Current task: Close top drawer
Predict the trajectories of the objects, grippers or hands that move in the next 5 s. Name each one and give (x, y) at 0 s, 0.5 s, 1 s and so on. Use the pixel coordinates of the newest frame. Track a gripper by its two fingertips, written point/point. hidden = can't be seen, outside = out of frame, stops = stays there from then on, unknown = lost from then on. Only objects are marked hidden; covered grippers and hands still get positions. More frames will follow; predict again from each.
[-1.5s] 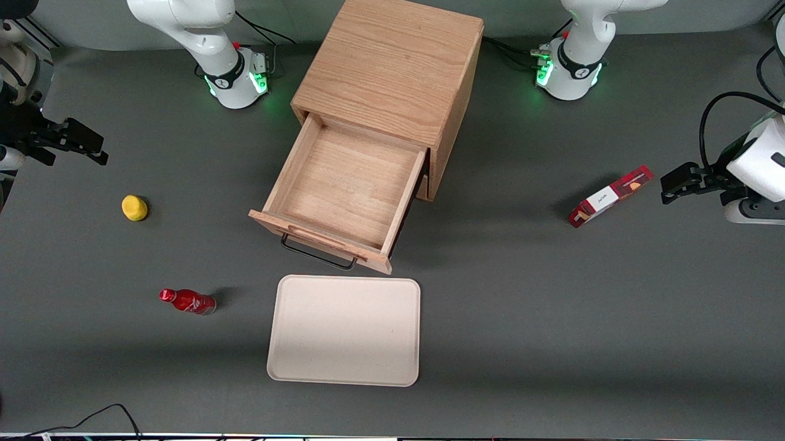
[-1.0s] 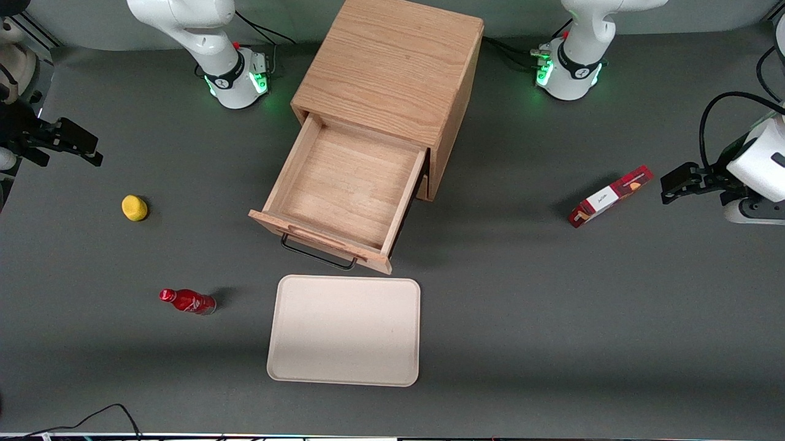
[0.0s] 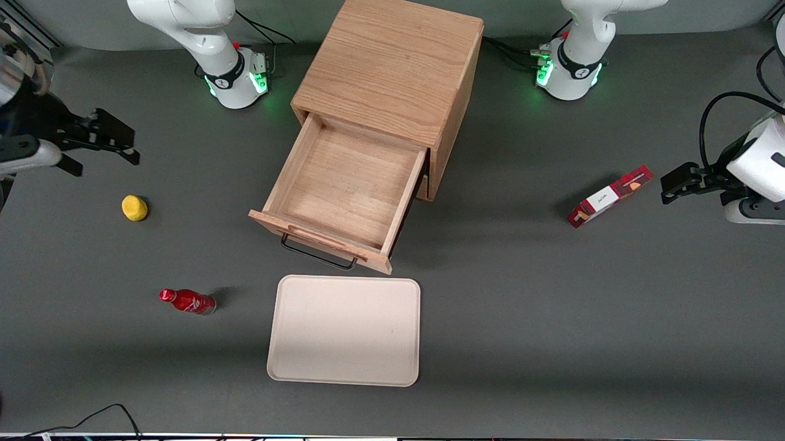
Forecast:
gripper: (85, 172)/(137, 161) (146, 220)/(198, 198) (184, 234)/(229, 197) (216, 258)/(246, 215) (242, 271)/(264, 229) (261, 278)/(280, 239) (275, 277)/(295, 241) (288, 277)/(308, 243) (292, 279)/(312, 246) (293, 279)/(314, 247) (300, 278)/(319, 246)

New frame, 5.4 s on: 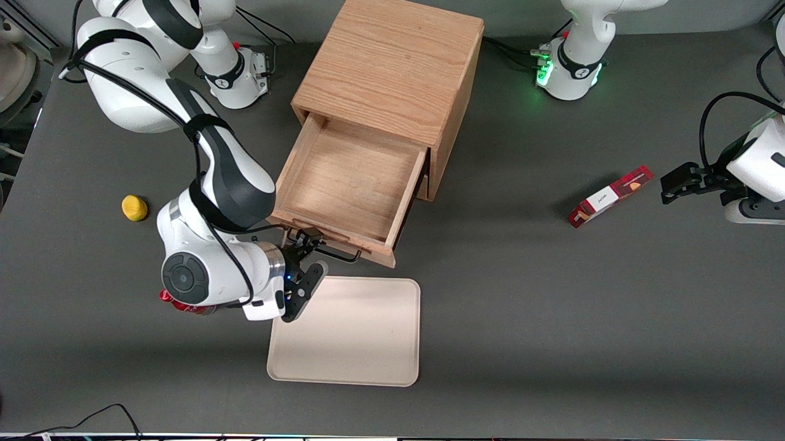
wooden top drawer: (348, 184) (351, 177) (355, 170) (358, 162) (361, 155) (365, 144) (371, 132) (377, 118) (384, 101) stops
gripper: (303, 275)/(324, 243) (311, 267)/(331, 234) (313, 259)/(332, 226) (312, 248)/(330, 215) (314, 241)/(332, 207) (325, 228)/(343, 195) (330, 214)/(348, 181) (333, 201)/(352, 168) (345, 182)/(364, 150) stops

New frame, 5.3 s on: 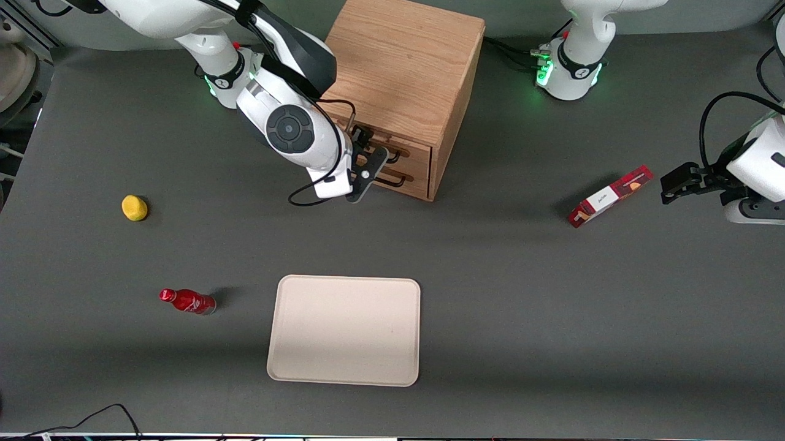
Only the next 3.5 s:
gripper: (346, 178)/(367, 147) (346, 176)/(367, 143) (327, 172)/(350, 136) (226, 137)/(266, 105) (83, 124)/(139, 106) (60, 134)/(112, 123) (60, 130)/(108, 123) (75, 154)/(121, 147)

